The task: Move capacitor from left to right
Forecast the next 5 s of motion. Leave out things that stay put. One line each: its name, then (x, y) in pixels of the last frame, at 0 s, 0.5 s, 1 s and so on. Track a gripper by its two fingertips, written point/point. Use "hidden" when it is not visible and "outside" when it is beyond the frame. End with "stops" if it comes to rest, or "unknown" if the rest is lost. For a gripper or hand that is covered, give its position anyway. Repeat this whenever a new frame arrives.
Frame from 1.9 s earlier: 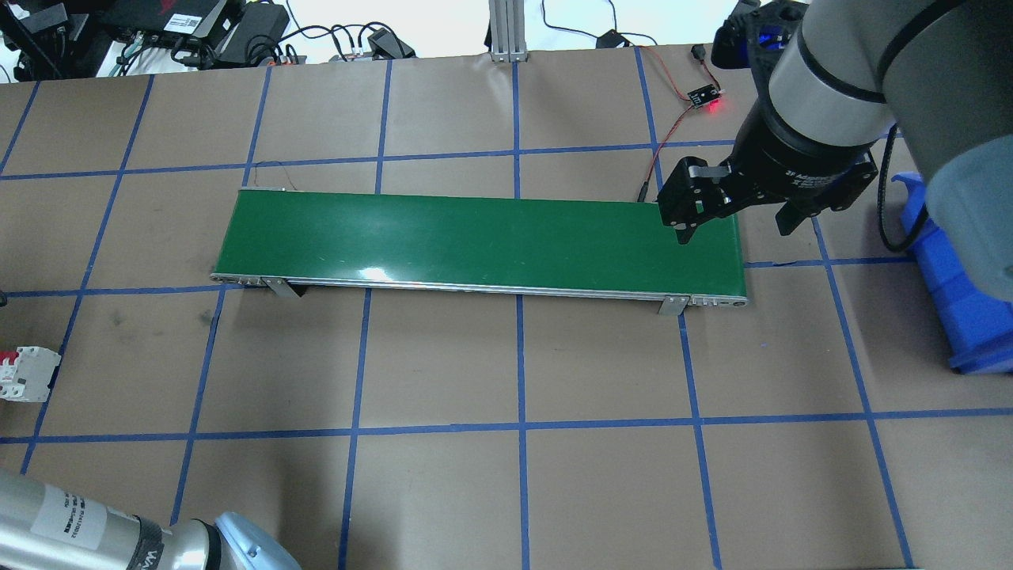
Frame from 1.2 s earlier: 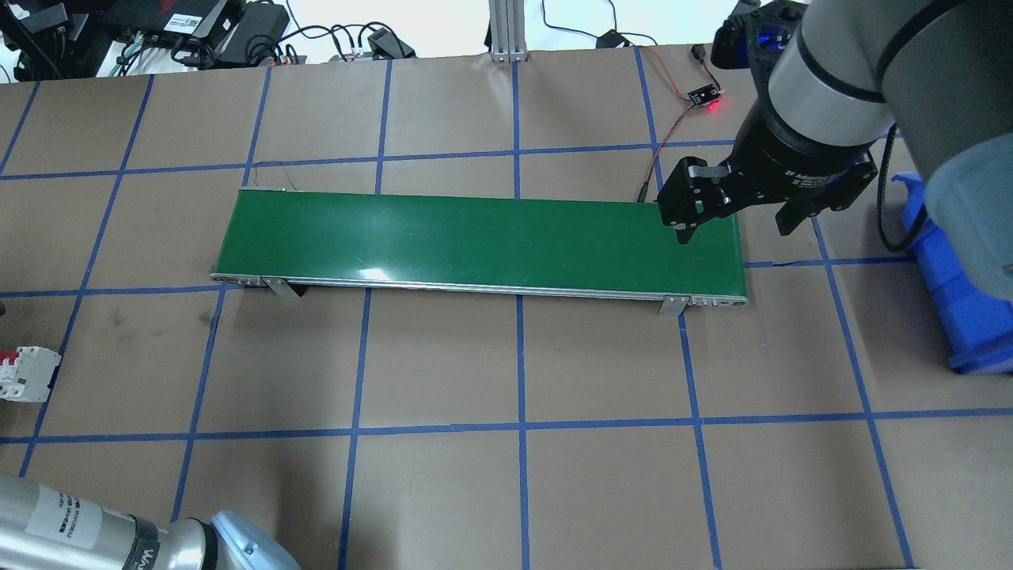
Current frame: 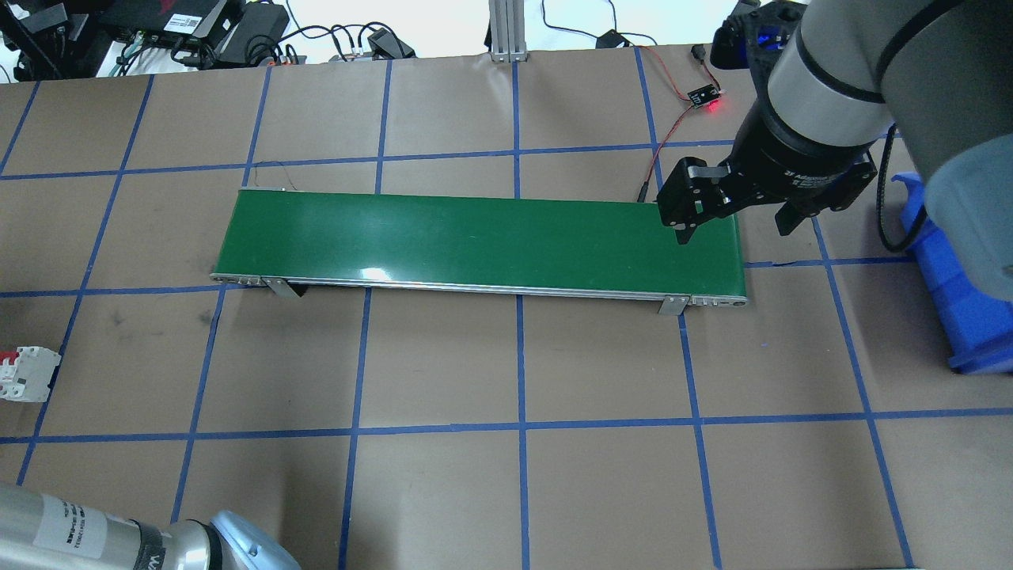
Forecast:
dark cylindrical capacitor: hidden hidden (22, 259) (162, 216) (231, 220) (265, 226) (271, 222) (282, 220) (300, 219) (334, 219) (370, 220)
robot's left gripper: outside outside (40, 253)/(60, 250) (167, 222)/(187, 220) (237, 230)/(257, 229) (262, 242)/(280, 242) (264, 231)/(282, 231) (270, 231)/(288, 230) (283, 205)/(322, 200) (294, 199)/(348, 192) (291, 213)/(359, 203)
robot's right gripper: (683, 241)/(776, 235) (684, 240)/(777, 235) (684, 240)/(777, 235) (684, 240)/(777, 235) (684, 240)/(777, 235) (683, 239)/(774, 233) (679, 233)/(766, 226) (670, 237)/(751, 233) (683, 221)/(754, 218) (672, 213)/(735, 208) (651, 219)/(705, 223)

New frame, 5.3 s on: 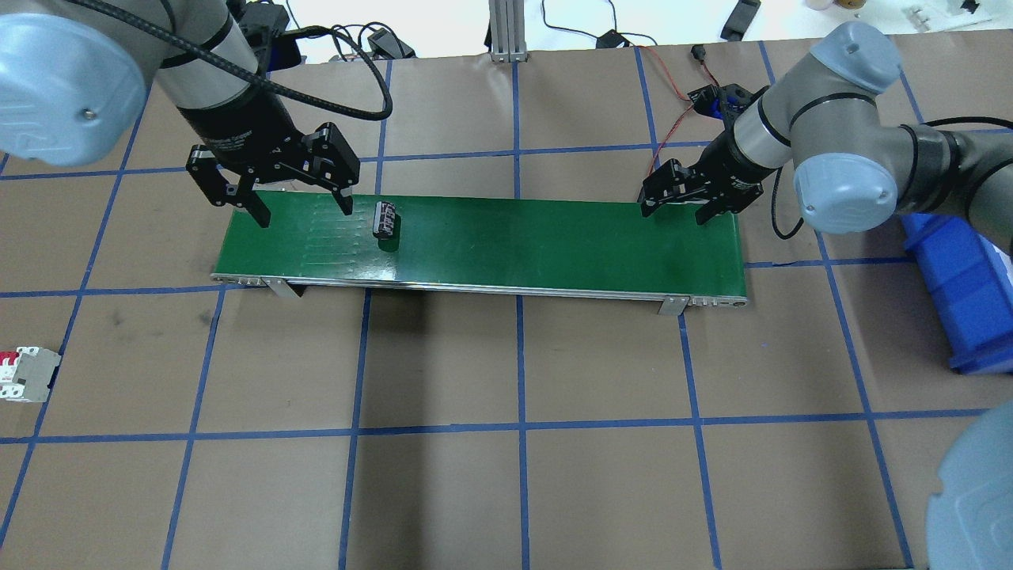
dark cylindrical capacitor: (385, 220) (407, 220) (425, 220) (457, 222) (489, 223) (517, 225) (544, 225) (567, 226) (597, 226) (625, 227) (651, 230)

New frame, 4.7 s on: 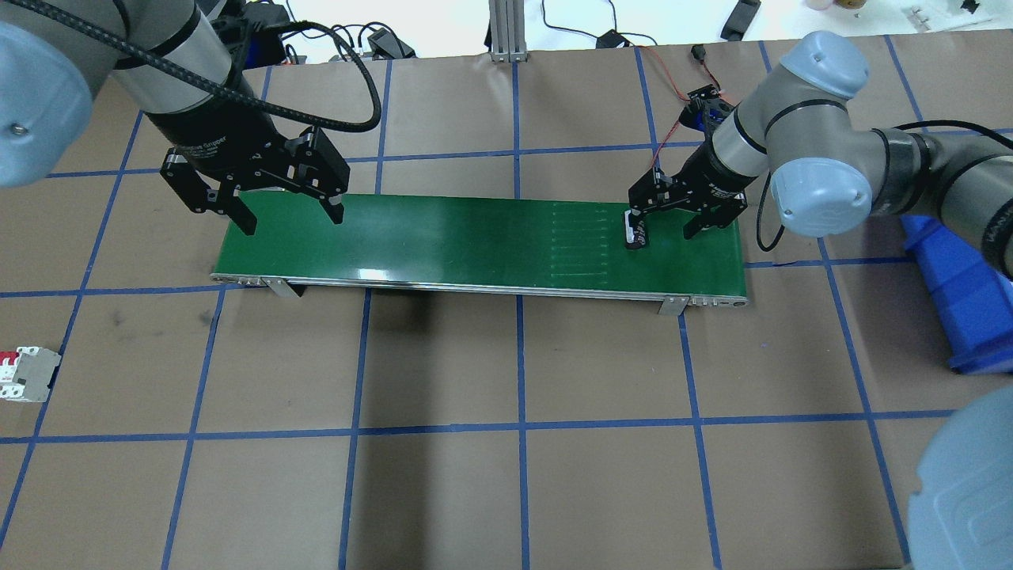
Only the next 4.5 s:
dark cylindrical capacitor: (636, 228) (661, 231) (687, 226) (751, 194) hidden hidden hidden (1010, 253) stops
robot's right gripper: (636, 232)/(687, 245) (651, 242)/(688, 249) (674, 245)/(694, 247) (737, 209)/(759, 208) (919, 193)/(942, 186) outside outside outside (925, 209)/(991, 197) (770, 199)/(852, 189)

